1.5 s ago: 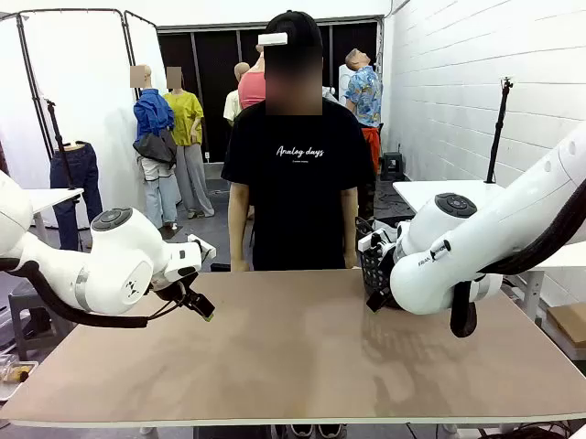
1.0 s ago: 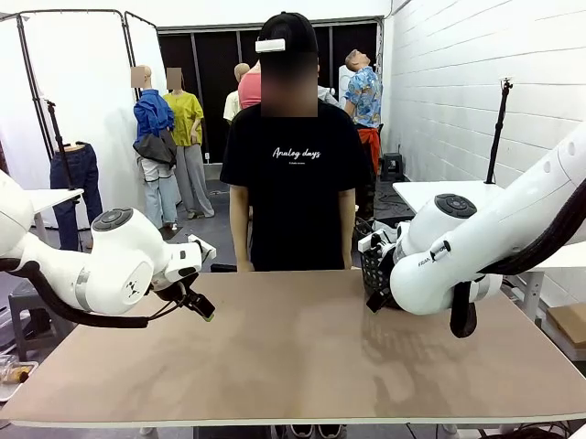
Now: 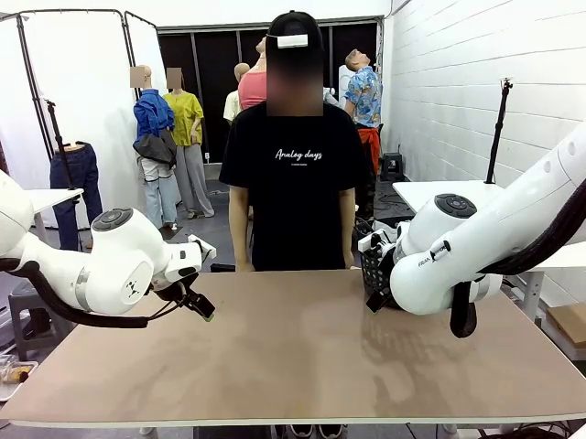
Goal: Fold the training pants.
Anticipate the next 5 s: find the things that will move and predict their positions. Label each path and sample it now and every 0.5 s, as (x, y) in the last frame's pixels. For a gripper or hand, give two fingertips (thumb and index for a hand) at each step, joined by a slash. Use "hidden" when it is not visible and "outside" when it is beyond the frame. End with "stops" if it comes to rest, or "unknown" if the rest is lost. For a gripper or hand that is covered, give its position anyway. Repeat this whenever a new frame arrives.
grey training pants: (404, 254) (404, 254) (404, 254) (404, 254) (404, 254) (404, 254) (405, 257) (406, 257) (404, 231) (394, 163) (302, 102)
hand on the left: (254, 281)/(248, 293) (266, 278)/(262, 290) (278, 275)/(275, 288) (286, 273)/(284, 286) (304, 267)/(295, 279) (348, 189)/(352, 201) (391, 236)/(388, 247) (412, 254)/(406, 265) (407, 214)/(405, 225) (389, 127)/(394, 135) (260, 48)/(254, 38)
hand on the right: (345, 271)/(348, 282) outside outside outside outside outside outside outside outside outside (381, 209)/(386, 218)
robot's left gripper: (211, 319)/(186, 305) (207, 307)/(182, 292) (199, 278)/(173, 262) (199, 246)/(172, 229) stops
robot's right gripper: (398, 295)/(373, 312) (393, 284)/(368, 301) (398, 244)/(372, 261) (400, 223)/(373, 241) (402, 220)/(375, 238) stops

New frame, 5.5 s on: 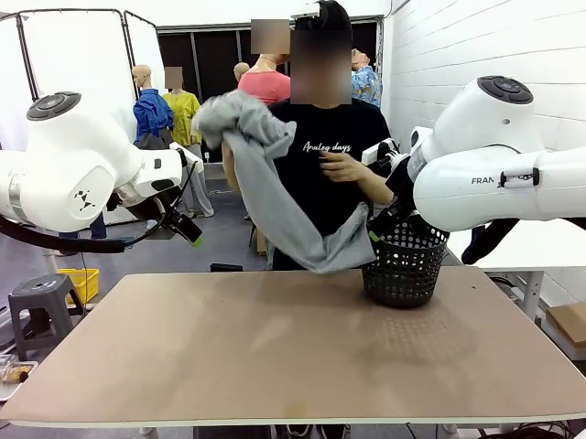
grey training pants: (273, 189) (274, 233) (276, 229) (272, 226) (271, 232) (271, 227) (271, 216) (272, 209) (275, 218) (281, 228) (288, 241)
hand on the left: (236, 128)/(227, 119) (237, 173)/(227, 170) (248, 169)/(244, 167) (241, 141)/(259, 150) (249, 144)/(257, 154) (249, 128)/(252, 140) (244, 100)/(247, 114) (241, 85)/(245, 100) (248, 120)/(255, 135) (239, 143)/(245, 158) (239, 162)/(242, 175)
hand on the right: (322, 154)/(320, 165) (277, 163)/(269, 172) (287, 141)/(274, 142) (273, 119)/(256, 120) (292, 152)/(277, 158) (291, 155)/(278, 160) (277, 136)/(266, 137) (273, 123)/(265, 121) (304, 130)/(301, 134) (324, 143)/(323, 149) (331, 161)/(330, 170)

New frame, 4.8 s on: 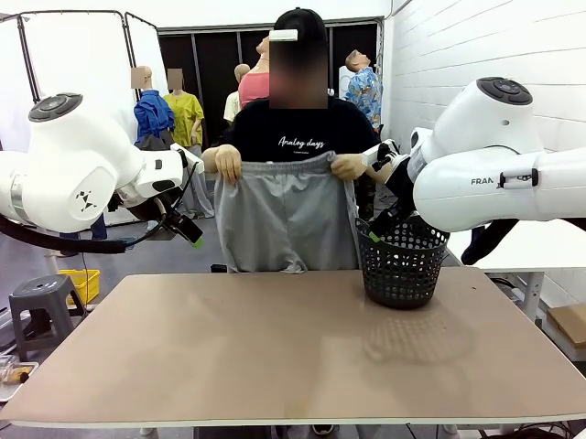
grey training pants: (287, 240) (289, 242) (277, 242) (270, 217) (270, 203) (276, 204) (288, 208) (298, 207) (299, 207) (297, 207) (291, 204)
hand on the left: (235, 159)/(239, 177) (244, 166)/(246, 174) (231, 167)/(231, 177) (215, 122)/(219, 135) (207, 98)/(215, 101) (222, 100)/(234, 95) (259, 108)/(270, 110) (283, 110)/(292, 114) (271, 106)/(276, 116) (271, 106)/(275, 121) (283, 102)/(289, 115)
hand on the right: (334, 159)/(331, 166) (327, 164)/(329, 177) (325, 167)/(321, 179) (320, 118)/(318, 132) (321, 98)/(314, 112) (315, 100)/(307, 113) (305, 106)/(298, 123) (305, 109)/(297, 126) (314, 107)/(304, 123) (314, 107)/(303, 123) (312, 148)/(303, 163)

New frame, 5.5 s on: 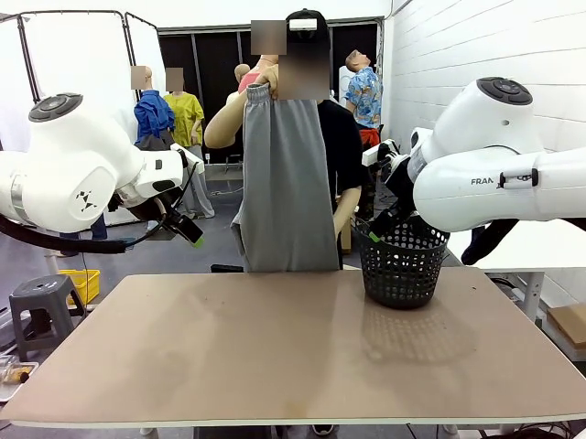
grey training pants: (287, 194) (289, 195) (291, 203) (296, 210) (302, 217) (294, 224) (279, 221) (273, 210) (267, 208) (268, 205) (279, 208)
hand on the left: (271, 80)/(276, 95) (268, 88)/(273, 102) (290, 104)/(297, 115) (290, 118)/(298, 128) (275, 130)/(283, 141) (275, 139)/(281, 151) (276, 134)/(281, 148) (266, 116)/(271, 129) (263, 114)/(268, 128) (267, 112)/(272, 127) (283, 120)/(287, 137)
hand on the right: (325, 244)/(322, 257) (338, 259)/(337, 270) (320, 153)/(315, 163) (314, 118)/(308, 129) (318, 131)/(312, 143) (307, 139)/(300, 153) (297, 156)/(288, 170) (320, 219)/(315, 234) (316, 244)/(316, 258) (337, 257)/(339, 270) (363, 247)/(365, 261)

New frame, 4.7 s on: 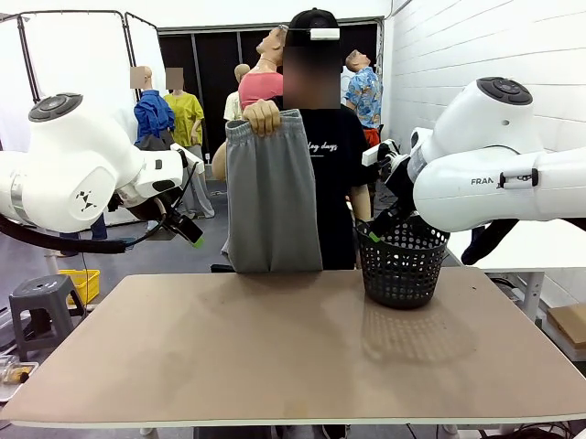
grey training pants: (273, 205) (283, 210) (294, 208) (300, 210) (300, 211) (299, 221) (297, 222) stops
hand on the left: (273, 112)/(278, 127) (290, 125)/(294, 144) (304, 124)/(308, 145) (312, 129)/(317, 151) (314, 133)/(319, 154) (313, 149)/(318, 171) (309, 150)/(312, 172) (309, 152)/(312, 175) stops
hand on the right: (360, 255)/(362, 268) (364, 242)/(367, 256) (367, 237)/(370, 250) (370, 234)/(373, 248) (369, 233)/(372, 247) (367, 233)/(370, 247) outside outside outside outside outside
robot's left gripper: (199, 243)/(172, 226) (199, 243)/(172, 226) (199, 243)/(172, 226) (199, 243)/(172, 226) (199, 243)/(172, 226) (199, 243)/(172, 226) (193, 242)/(178, 215) (181, 258)/(186, 227) (179, 260)/(186, 229) (177, 277)/(191, 247) (191, 271)/(201, 241)
robot's right gripper: (402, 219)/(374, 237) (402, 219)/(374, 237) (402, 219)/(374, 237) (402, 219)/(374, 237) (402, 219)/(374, 237) (402, 218)/(375, 237) (405, 209)/(389, 235) (403, 218)/(404, 249) (404, 217)/(405, 249) (394, 223)/(394, 254) (384, 234)/(386, 264)

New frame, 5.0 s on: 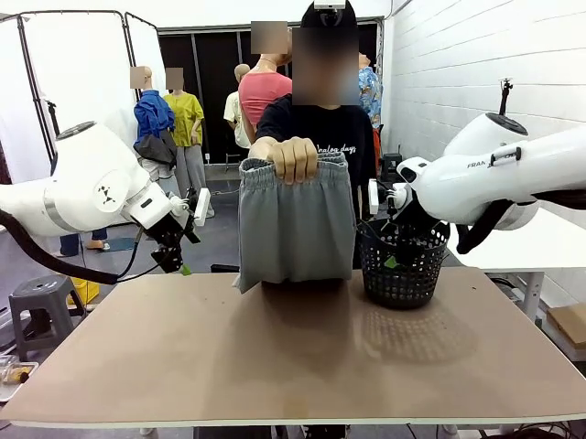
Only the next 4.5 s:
robot's left gripper: (191, 271)/(201, 241) (216, 267)/(224, 235) (234, 257)/(237, 225) (253, 249)/(254, 218) (265, 236)/(264, 206) (268, 231)/(269, 202) (272, 231)/(272, 206) (279, 220)/(279, 200) (283, 217)/(283, 208) (283, 210)/(283, 209)
robot's right gripper: (384, 234)/(386, 264) (364, 228)/(368, 258) (354, 220)/(357, 250) (345, 215)/(348, 245) (329, 209)/(334, 239) (320, 206)/(329, 235) (313, 198)/(323, 226) (309, 203)/(317, 223) (309, 207)/(312, 213) (308, 212)/(309, 213)

